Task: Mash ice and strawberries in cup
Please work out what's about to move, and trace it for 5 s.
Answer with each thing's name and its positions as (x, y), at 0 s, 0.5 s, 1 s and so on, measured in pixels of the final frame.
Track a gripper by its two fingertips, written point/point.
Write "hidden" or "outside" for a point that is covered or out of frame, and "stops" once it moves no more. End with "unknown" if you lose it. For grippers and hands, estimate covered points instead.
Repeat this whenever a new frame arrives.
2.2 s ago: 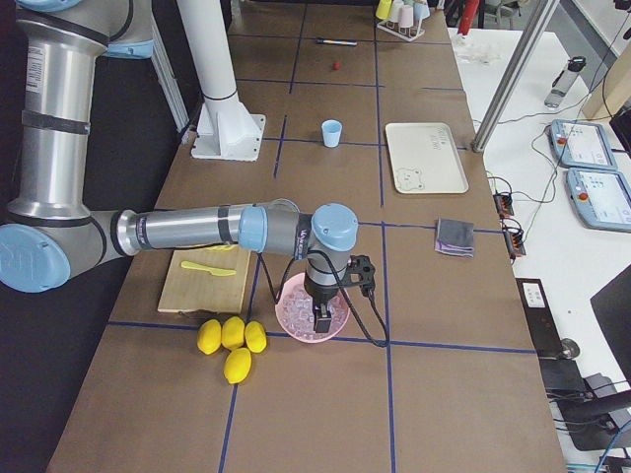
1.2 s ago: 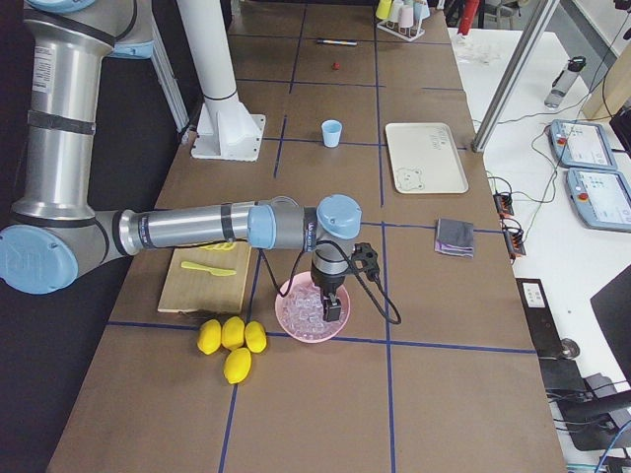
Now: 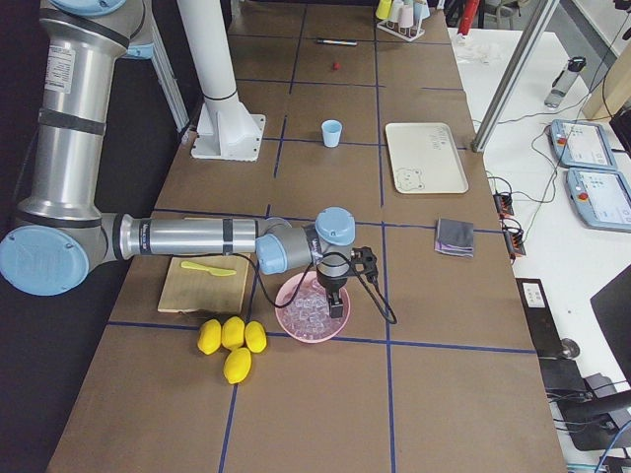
clear ice cube: (325, 305) (325, 305) (325, 305) (325, 305) (325, 305) (325, 305) (328, 297) (334, 279) (346, 234) (356, 185) (349, 150)
robot's right gripper: (328, 285)/(334, 314) (325, 284)/(331, 312) (323, 287)/(329, 311) (320, 290)/(326, 313) (315, 294)/(321, 316) (317, 298)/(321, 310) (322, 295)/(324, 303) (330, 277)/(332, 284) (343, 233)/(345, 240) (351, 179)/(354, 185) (346, 143)/(348, 148)

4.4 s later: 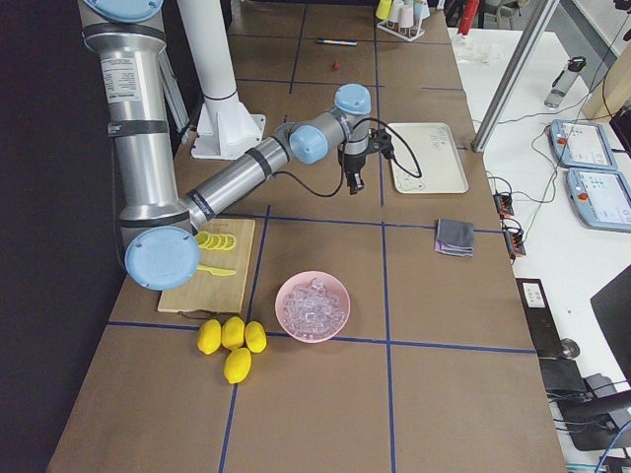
clear ice cube: (357, 190) (350, 155) (344, 131) (339, 128) (334, 125) hidden hidden hidden hidden hidden hidden
robot's right gripper: (351, 187)/(353, 193) (346, 146)/(349, 151) (343, 126)/(344, 130) (335, 119)/(335, 123) (331, 122)/(331, 125) (332, 122)/(332, 126) (331, 118)/(331, 128) (333, 113)/(334, 127) (335, 123)/(339, 139) (337, 162)/(347, 181) (324, 215)/(338, 238)

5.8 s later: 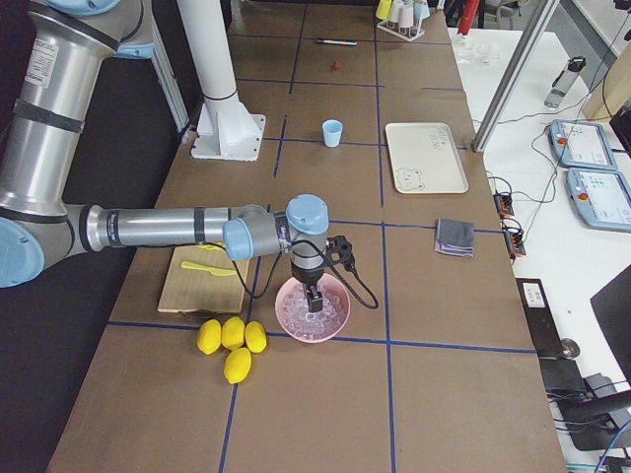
clear ice cube: (313, 324) (313, 324) (313, 324) (313, 324) (313, 324) (313, 324) (319, 311) (332, 283) (345, 254) (350, 187) (351, 137)
robot's right gripper: (304, 284)/(313, 311) (307, 303)/(312, 329) (307, 303)/(311, 325) (309, 304)/(313, 324) (309, 307)/(313, 326) (308, 310)/(312, 327) (310, 311)/(312, 317) (320, 290)/(322, 297) (340, 250)/(342, 257) (358, 176)/(359, 182) (349, 126)/(349, 130)

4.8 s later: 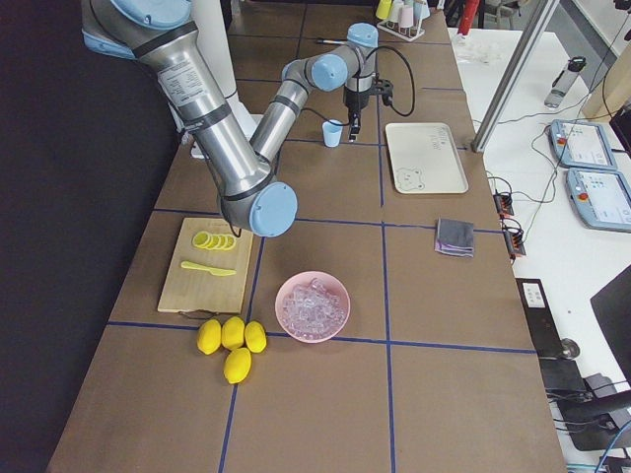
clear ice cube: (353, 139) (346, 134) (339, 129) (332, 123) hidden hidden hidden hidden hidden hidden hidden
robot's right gripper: (352, 136)/(352, 141) (344, 118)/(344, 122) (337, 119)/(337, 123) (332, 120)/(331, 124) (333, 114)/(332, 125) (341, 116)/(340, 131) (349, 154)/(353, 172) (342, 205)/(352, 228) (322, 248)/(331, 273) (311, 278)/(319, 305) (313, 288)/(316, 315)

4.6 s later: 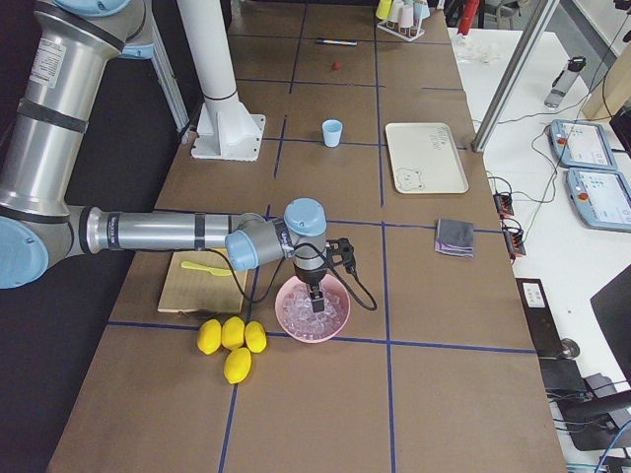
clear ice cube: (310, 308) (310, 308) (310, 308) (310, 308) (310, 308) (310, 308) (313, 302) (330, 266) (348, 230) (348, 187) (341, 141)
robot's right gripper: (311, 281)/(318, 309) (313, 288)/(316, 314) (313, 286)/(315, 309) (311, 288)/(314, 308) (309, 293)/(312, 310) (308, 296)/(310, 311) (309, 298)/(310, 305) (318, 280)/(319, 286) (344, 233)/(346, 239) (354, 166)/(355, 171) (339, 125)/(339, 129)

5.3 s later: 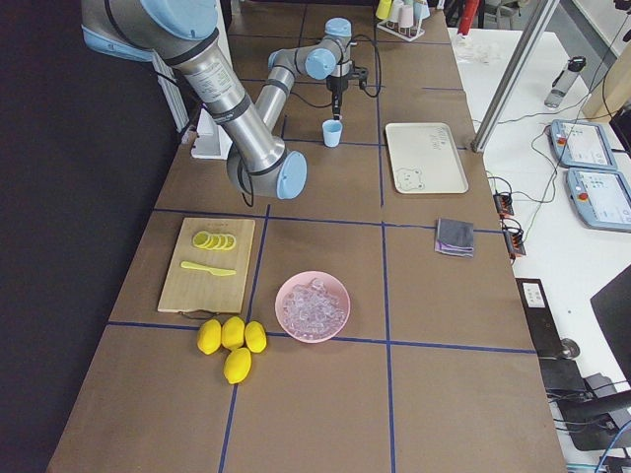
robot's left gripper: outside outside outside outside outside outside outside outside outside (352, 19)/(350, 27) (344, 41)/(342, 50)
robot's right gripper: (337, 117)/(336, 120) (334, 119)/(333, 122) (333, 117)/(332, 125) (338, 108)/(336, 123) (360, 115)/(359, 131) (376, 162)/(382, 181) (359, 236)/(370, 264) (314, 297)/(320, 332) (306, 303)/(307, 339) stops

